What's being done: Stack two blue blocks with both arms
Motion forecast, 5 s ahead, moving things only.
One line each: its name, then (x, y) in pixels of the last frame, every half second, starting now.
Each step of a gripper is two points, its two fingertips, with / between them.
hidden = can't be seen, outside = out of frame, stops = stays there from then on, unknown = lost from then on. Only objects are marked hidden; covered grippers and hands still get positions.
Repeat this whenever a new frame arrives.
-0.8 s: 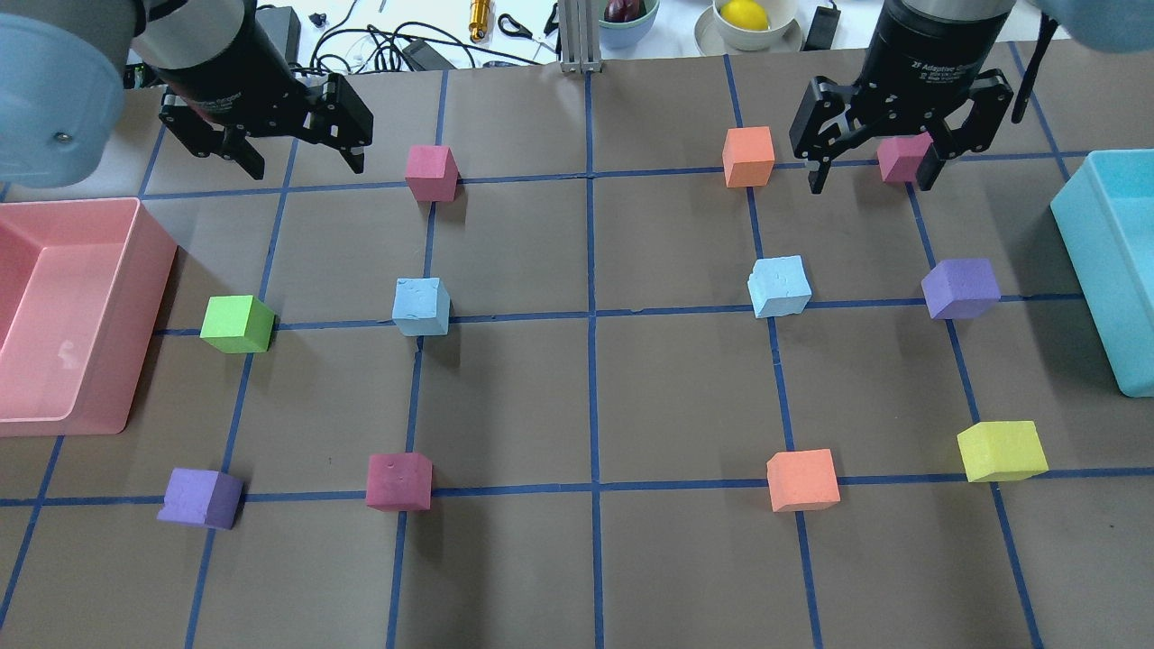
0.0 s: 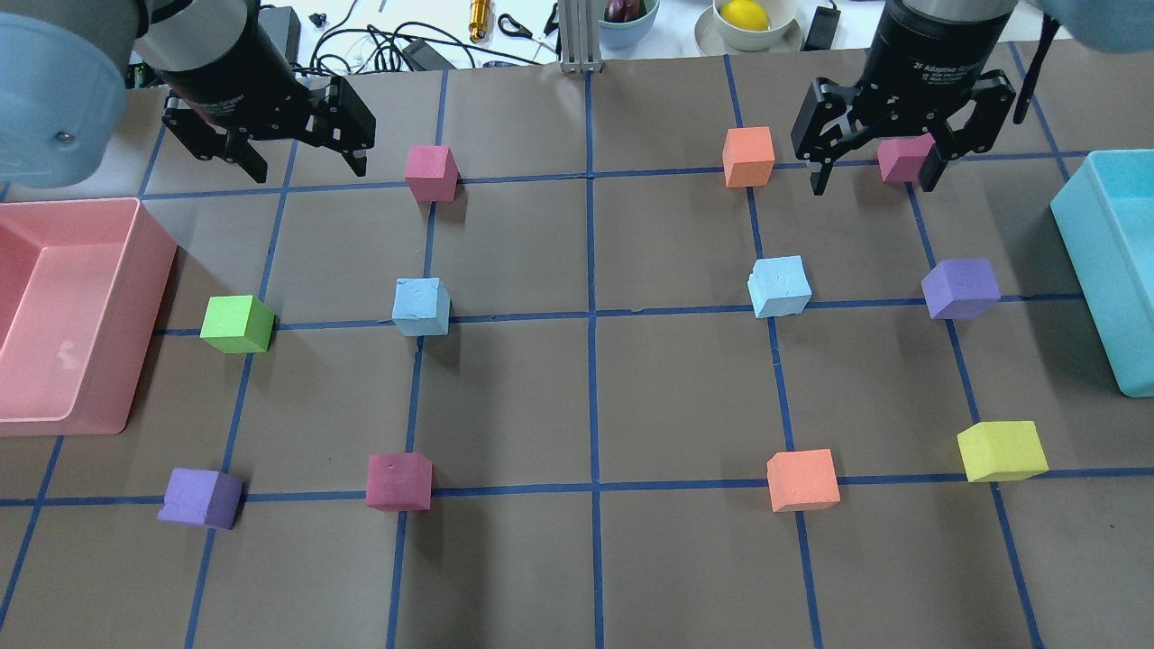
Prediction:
light blue block: (779, 287) (779, 287) (779, 287) (779, 287) (779, 287) (779, 287) (745, 267) (698, 239) (646, 219) (593, 229) (592, 231)
robot's left gripper: (271, 178)/(361, 171) (269, 179)/(359, 172) (270, 191)/(361, 182) (267, 192)/(358, 183) (270, 192)/(361, 183) (309, 202)/(396, 196) (347, 218)/(427, 214) (373, 251)/(444, 248) (380, 267)/(446, 265) (373, 278)/(437, 274) (380, 292)/(442, 287)
robot's right gripper: (820, 188)/(919, 185) (817, 195)/(914, 192) (798, 205)/(883, 202) (773, 239)/(844, 231) (760, 289)/(825, 282) (751, 292)/(812, 286) (759, 266)/(796, 262) (693, 211)/(731, 212) (610, 224)/(645, 226) (581, 227)/(614, 229) (577, 232)/(614, 233)

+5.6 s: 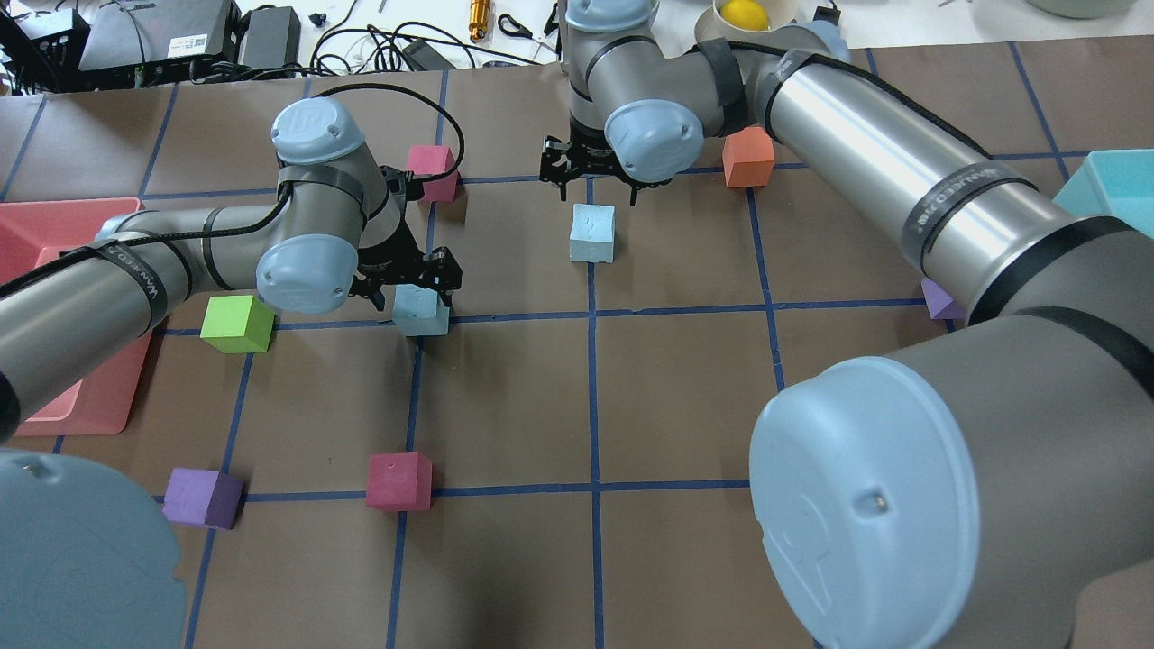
light blue block: (420, 306) (422, 302) (442, 252) (511, 180) (562, 185) (586, 193) (588, 198) (590, 202) stops
robot's left gripper: (388, 308)/(449, 303) (406, 302)/(443, 299) (424, 250)/(461, 246) (493, 174)/(531, 171) (555, 181)/(590, 178) (570, 192)/(605, 190) (572, 200)/(607, 198) (563, 209)/(618, 206) (521, 156)/(589, 150) (377, 122)/(457, 120) (277, 176)/(367, 175)
robot's right gripper: (579, 185)/(643, 190) (673, 151)/(747, 158) (769, 203)/(851, 203) (816, 228)/(906, 224) (834, 207)/(932, 203) (838, 207)/(937, 203) (849, 213)/(950, 207) stops

